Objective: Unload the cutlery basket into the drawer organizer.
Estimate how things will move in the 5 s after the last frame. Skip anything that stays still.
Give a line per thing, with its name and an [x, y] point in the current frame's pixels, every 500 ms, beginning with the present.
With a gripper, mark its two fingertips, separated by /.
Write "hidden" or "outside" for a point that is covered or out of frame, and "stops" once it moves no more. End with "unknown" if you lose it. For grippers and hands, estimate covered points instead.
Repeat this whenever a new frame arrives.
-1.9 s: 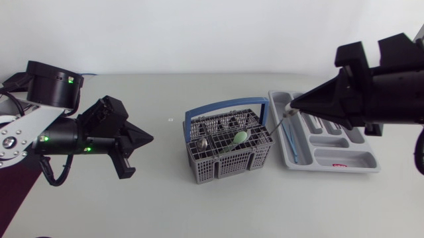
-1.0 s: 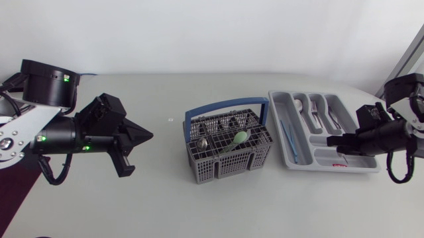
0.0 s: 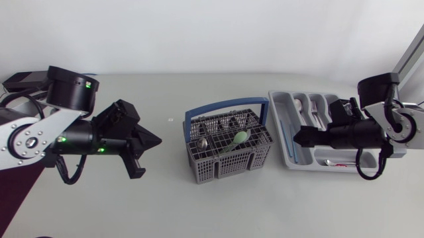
grey cutlery basket with blue handle: [228, 142] [221, 142] [210, 139] [201, 134] stops
metal teaspoon: [202, 151] [193, 149] [182, 145] [172, 138] stops
green plastic spoon: [235, 141] [228, 143] [217, 141] [206, 136] stops
robot's left gripper: [161, 146]/[163, 151] [179, 155]/[181, 159] [166, 146]/[168, 149] [162, 138]/[165, 141] [155, 127]/[157, 130] [147, 132]/[150, 136] [146, 141]/[148, 144] [145, 144]/[147, 148] [147, 146]/[149, 149] stops
robot's right gripper: [292, 140]/[316, 142] [264, 134]/[287, 135] [246, 143]/[270, 139] [242, 137]/[266, 133] [251, 121]/[277, 120] [208, 137]/[234, 131] [171, 135]/[195, 128] [166, 130]/[186, 124] [166, 130]/[179, 127] [169, 132]/[176, 130] [168, 131]/[172, 130]

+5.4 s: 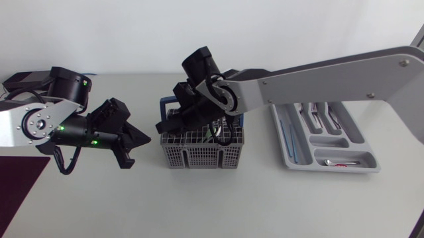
metal teaspoon: [172, 138] [174, 130] [185, 112] [245, 107] [309, 121] [352, 139] [344, 151] [338, 158] [338, 161] [342, 163] [342, 163]
robot's left gripper: [150, 144]/[152, 148] [151, 145]/[153, 148] [152, 145]/[154, 149] [151, 142]/[153, 146] [159, 146]/[161, 151] [159, 148]/[161, 152] [159, 155]/[160, 159] [158, 157]/[160, 162] [160, 159]/[162, 164] [166, 160]/[168, 165] [176, 154]/[178, 159]
robot's right gripper: [168, 132]/[169, 131] [166, 123]/[167, 123] [176, 94]/[177, 94] [247, 88]/[248, 88] [314, 116]/[315, 116] [351, 132]/[352, 132] [349, 144]/[351, 143] [332, 156]/[334, 155] [320, 148]/[339, 146] [283, 128]/[303, 129] [255, 131]/[276, 133]

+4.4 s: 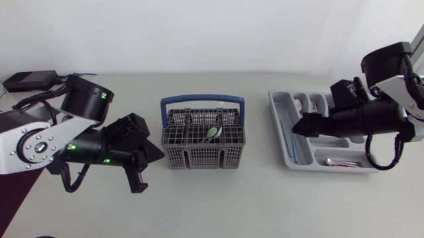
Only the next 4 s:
robot's left gripper: [163, 160]/[165, 165] [174, 156]/[176, 161] [176, 153]/[179, 158] [171, 149]/[173, 154] [167, 150]/[169, 155] stops
robot's right gripper: [291, 132]/[311, 133] [260, 128]/[282, 130] [228, 134]/[250, 135] [207, 133]/[223, 134] [203, 135]/[215, 136] [204, 135]/[215, 137] [204, 135]/[215, 137] [205, 130]/[216, 133] [205, 132]/[209, 133]

